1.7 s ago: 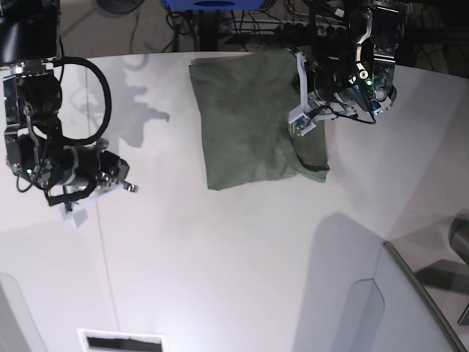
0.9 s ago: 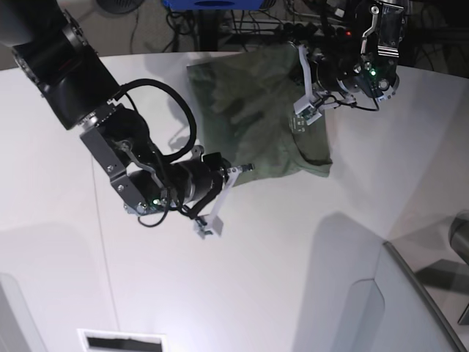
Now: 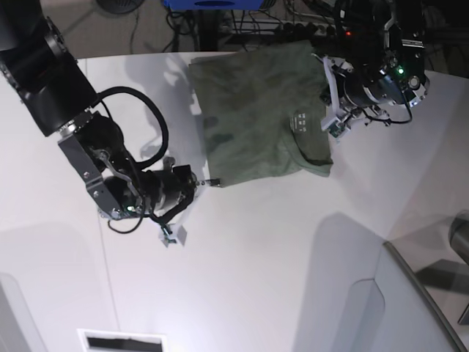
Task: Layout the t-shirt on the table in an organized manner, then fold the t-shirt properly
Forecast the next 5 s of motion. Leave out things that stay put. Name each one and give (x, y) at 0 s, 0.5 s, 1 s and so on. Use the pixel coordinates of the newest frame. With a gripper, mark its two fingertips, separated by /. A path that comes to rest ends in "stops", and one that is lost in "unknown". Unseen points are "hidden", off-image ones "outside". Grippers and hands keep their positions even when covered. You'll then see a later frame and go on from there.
green t-shirt: (261, 115) (268, 117) (275, 120) (281, 122) (281, 122) (281, 122) (278, 136) (250, 145) (223, 150) (219, 148) (219, 148)
robot's left gripper: (321, 96)/(321, 96) (288, 71)/(288, 71) (304, 79)/(304, 79) (348, 144)/(348, 144) (358, 171)/(358, 171) (327, 96)/(327, 96) (338, 124)/(338, 124) (300, 172)/(300, 172) (258, 186)/(258, 185) (308, 184)/(308, 184) (296, 123)/(296, 123)
robot's right gripper: (198, 186)/(197, 186) (194, 171)/(194, 171) (193, 165)/(193, 165) (193, 164)/(193, 164) (184, 161)/(184, 161) (186, 163)/(186, 163) (185, 162)/(185, 162) (184, 161)/(184, 161) (134, 166)/(133, 166) (142, 151)/(142, 151) (129, 183)/(129, 183)

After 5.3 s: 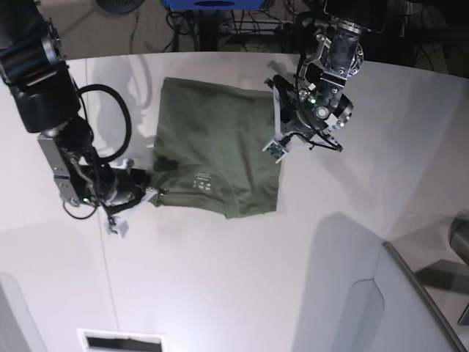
green t-shirt: (219, 148) (216, 150) (211, 151) (210, 150) (210, 150) (215, 157) stops
robot's left gripper: (283, 121)/(283, 121) (273, 129)/(273, 128) (263, 123)/(263, 123) (296, 151)/(295, 151) (260, 168)/(260, 167) (242, 187)/(242, 187) (237, 150)/(237, 150) (256, 119)/(255, 119) (256, 132)/(256, 132) (261, 149)/(261, 149) (305, 51)/(305, 51)
robot's right gripper: (151, 188)/(151, 188) (148, 209)/(148, 209) (144, 218)/(144, 218) (169, 226)/(169, 226) (193, 154)/(193, 154) (193, 140)/(192, 140) (200, 131)/(200, 131) (197, 120)/(197, 120) (199, 119)/(199, 119) (186, 163)/(186, 163) (89, 87)/(89, 87)

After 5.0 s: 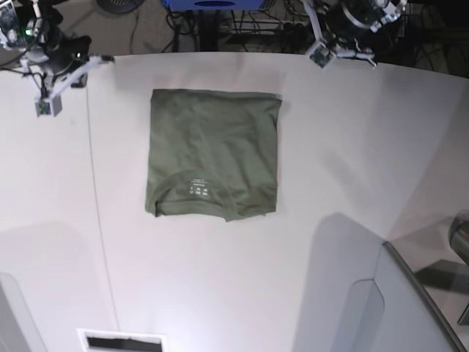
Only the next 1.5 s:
robot's left gripper: (305, 51)/(305, 51) outside (297, 1)/(297, 1) (299, 27)/(299, 27)
robot's right gripper: (89, 87)/(89, 87) outside (92, 8)/(91, 8) (112, 9)/(112, 9)

